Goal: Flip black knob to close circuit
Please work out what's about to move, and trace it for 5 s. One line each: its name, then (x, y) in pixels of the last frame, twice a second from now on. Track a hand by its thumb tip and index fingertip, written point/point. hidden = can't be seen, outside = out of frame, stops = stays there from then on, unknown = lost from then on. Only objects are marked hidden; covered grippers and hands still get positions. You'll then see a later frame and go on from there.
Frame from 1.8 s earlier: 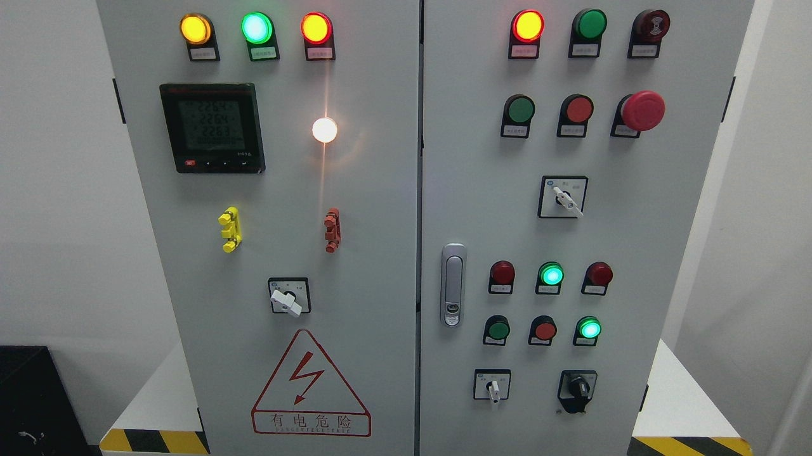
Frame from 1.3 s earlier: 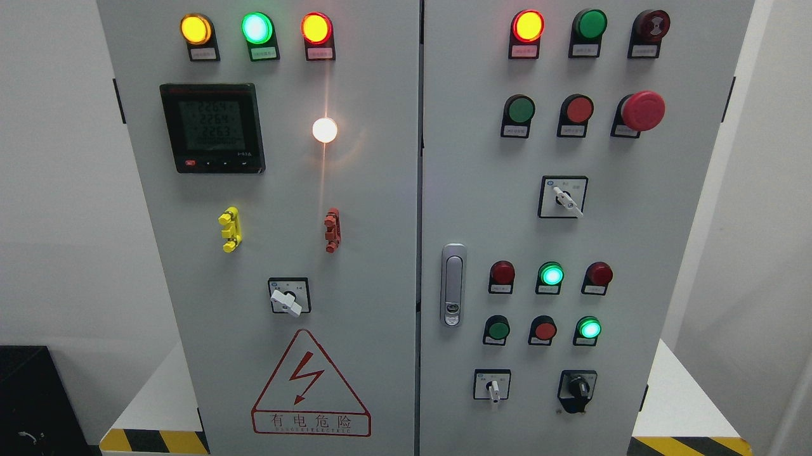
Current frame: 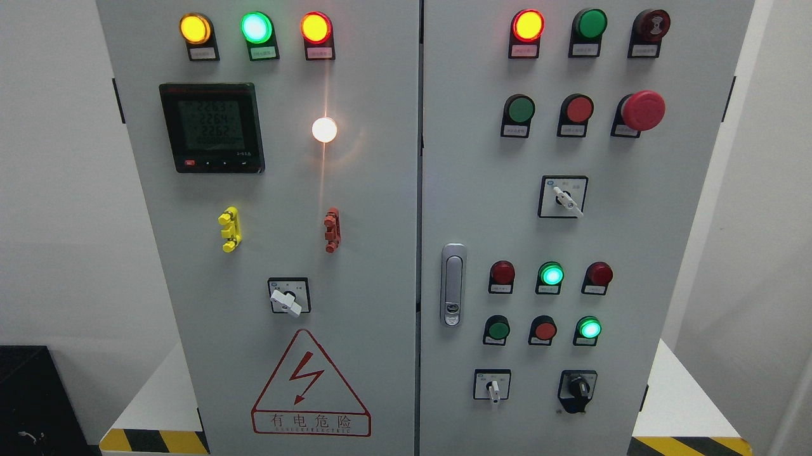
grey robot hand: outside outside outside outside outside outside outside (552, 429)/(601, 446) (554, 416)/(602, 442) (559, 407)/(607, 434) (562, 404)/(608, 430)

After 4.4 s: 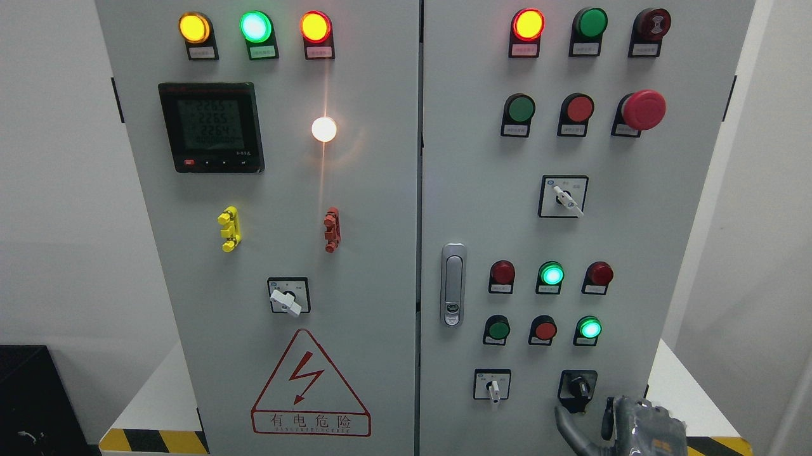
grey robot hand: (558, 408)/(606, 434) (561, 404)/(608, 431) (565, 403)/(612, 429) (567, 403)/(614, 429) (570, 404)/(617, 431) (575, 405)/(622, 430) (580, 405)/(628, 429) (585, 408)/(633, 431) (586, 407)/(636, 429) (582, 405)/(632, 427) (579, 403)/(628, 424)

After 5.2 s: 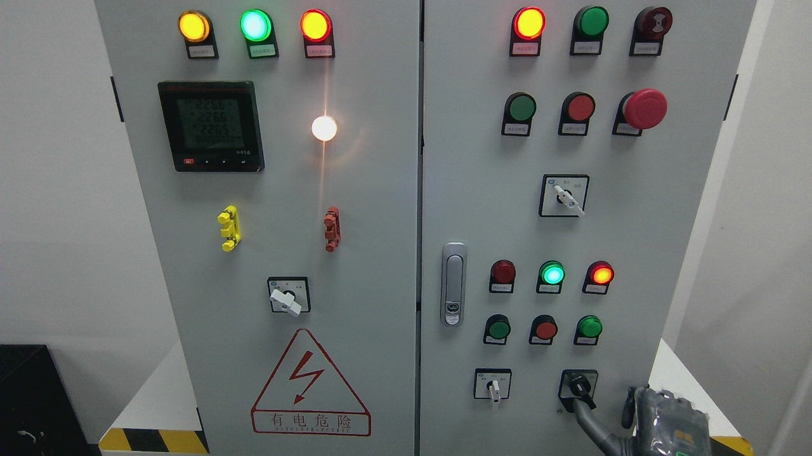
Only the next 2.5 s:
grey robot hand: (577, 403)/(627, 423) (566, 402)/(614, 425) (556, 412)/(603, 434) (555, 431)/(601, 449) outside outside

